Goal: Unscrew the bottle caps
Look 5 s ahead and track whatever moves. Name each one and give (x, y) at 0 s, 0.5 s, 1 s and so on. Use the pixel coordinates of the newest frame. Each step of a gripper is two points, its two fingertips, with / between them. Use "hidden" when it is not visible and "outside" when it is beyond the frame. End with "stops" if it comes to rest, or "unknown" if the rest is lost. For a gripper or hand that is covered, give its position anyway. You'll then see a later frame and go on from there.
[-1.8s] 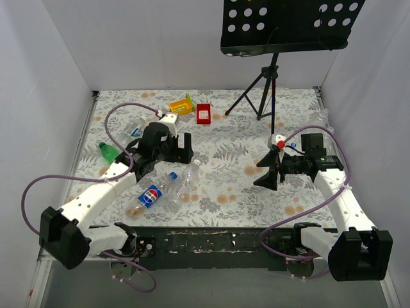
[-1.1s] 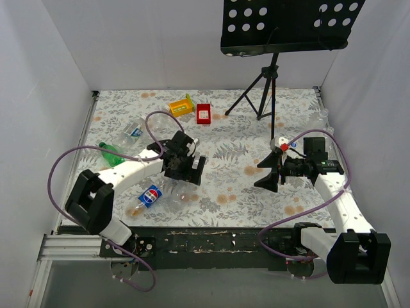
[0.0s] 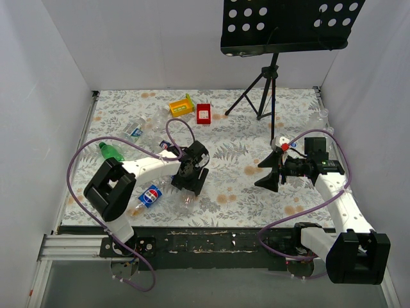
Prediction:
clear plastic bottle with white cap: (191, 188) (195, 187) (201, 182) (205, 179) (207, 178) (209, 178) (214, 179) (216, 179) stops
robot's left gripper: (182, 189)/(196, 194) (191, 185)/(204, 191) (202, 176)/(212, 185) (204, 175)/(213, 187) (207, 174)/(215, 186) (207, 176)/(215, 189) (211, 181)/(217, 194) (216, 183)/(220, 197) (216, 184)/(220, 198) (216, 183)/(220, 197) (213, 188)/(215, 201)
robot's right gripper: (254, 182)/(258, 165) (255, 182)/(259, 165) (258, 178)/(261, 160) (256, 177)/(259, 159) (254, 176)/(256, 159) (252, 171)/(254, 157) (241, 169)/(245, 158) (234, 169)/(236, 161) (234, 167)/(234, 164) (234, 169)/(235, 166) (235, 179)/(234, 174)

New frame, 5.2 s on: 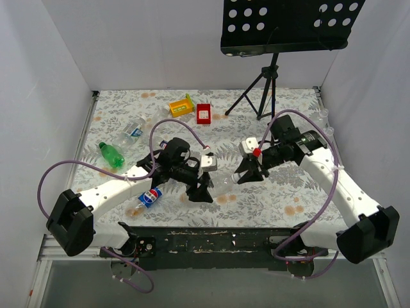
robot's right gripper: (237, 181)/(235, 174) (237, 183)/(235, 176) (238, 183)/(237, 176) (245, 178)/(245, 161) (250, 175)/(251, 160) (248, 170)/(251, 160) (240, 172)/(244, 166) (239, 172)/(241, 169) (239, 174)/(240, 171) (239, 183)/(237, 177) (239, 183)/(237, 172)

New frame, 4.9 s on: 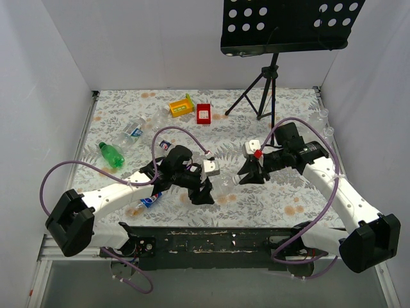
clear plastic bottle with white cap: (217, 187) (216, 185) (216, 181) (217, 181) (218, 181) (220, 180) (221, 179) (221, 179) (219, 181) (217, 179) (214, 176)
robot's left gripper: (213, 191)/(214, 202) (209, 187)/(212, 199) (208, 183)/(211, 195) (209, 182)/(213, 194) (210, 178)/(214, 191) (212, 176)/(216, 189) (215, 175)/(220, 188) (216, 177)/(220, 190) (216, 186)/(217, 198) (211, 180)/(214, 192) (205, 174)/(209, 186)
robot's right gripper: (239, 182)/(237, 174) (242, 179)/(241, 159) (249, 177)/(250, 159) (247, 178)/(248, 162) (247, 173)/(248, 161) (245, 169)/(247, 161) (239, 169)/(243, 164) (241, 169)/(242, 167) (239, 177)/(237, 171) (238, 175)/(236, 159) (241, 165)/(242, 145)

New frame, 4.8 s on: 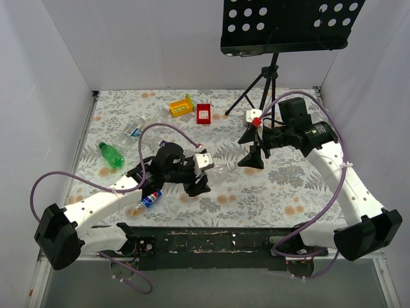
clear plastic bottle with white cap: (213, 176) (217, 177) (219, 177) (220, 176) (218, 177) (215, 181) (215, 181) (214, 180) (215, 180) (217, 182) (219, 182)
robot's right gripper: (237, 164)/(238, 143) (243, 167)/(246, 154) (238, 165)/(242, 160) (236, 166)/(239, 163) (237, 166)/(238, 164) (234, 175)/(232, 168) (235, 176)/(233, 169) (237, 174)/(236, 154) (250, 168)/(252, 147) (251, 173)/(255, 153) (251, 173)/(254, 154)

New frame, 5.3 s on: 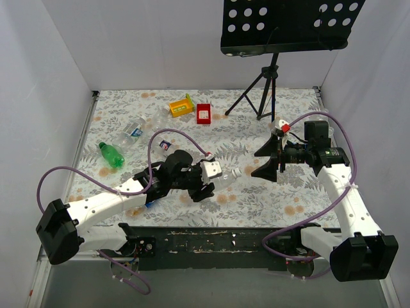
robot's left gripper: (210, 182)/(214, 194) (210, 181)/(214, 193) (210, 179)/(215, 191) (212, 175)/(217, 187) (213, 175)/(218, 187) (213, 176)/(218, 188) (213, 188)/(214, 200) (212, 185)/(214, 196) (210, 181)/(213, 192) (209, 175)/(214, 187) (212, 174)/(218, 186)
robot's right gripper: (251, 173)/(254, 155) (250, 173)/(253, 156) (250, 172)/(252, 158) (246, 165)/(251, 155) (237, 166)/(241, 160) (239, 169)/(240, 166) (238, 182)/(236, 175) (238, 180)/(236, 173) (246, 179)/(246, 157) (250, 175)/(253, 157) (248, 175)/(250, 162)

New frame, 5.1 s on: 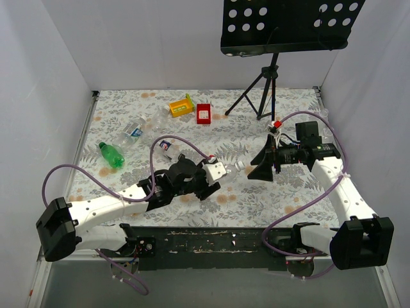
clear plastic bottle with white cap: (222, 176) (223, 176) (224, 175) (224, 176) (223, 178) (223, 181) (221, 185) (220, 187) (220, 186) (218, 182) (216, 177)
robot's left gripper: (212, 175)/(218, 187) (212, 173)/(218, 185) (213, 173)/(220, 185) (214, 173)/(220, 185) (214, 174)/(220, 185) (215, 178)/(221, 190) (214, 185)/(216, 197) (213, 187)/(215, 198) (212, 186)/(215, 197) (209, 183)/(212, 194) (205, 175)/(209, 186)
robot's right gripper: (247, 175)/(250, 163) (246, 173)/(249, 163) (245, 170)/(250, 165) (241, 165)/(246, 163) (241, 164)/(242, 163) (242, 170)/(242, 167) (242, 182)/(241, 176) (242, 186)/(241, 179) (242, 184)/(240, 176) (242, 184)/(241, 165) (247, 176)/(249, 159)

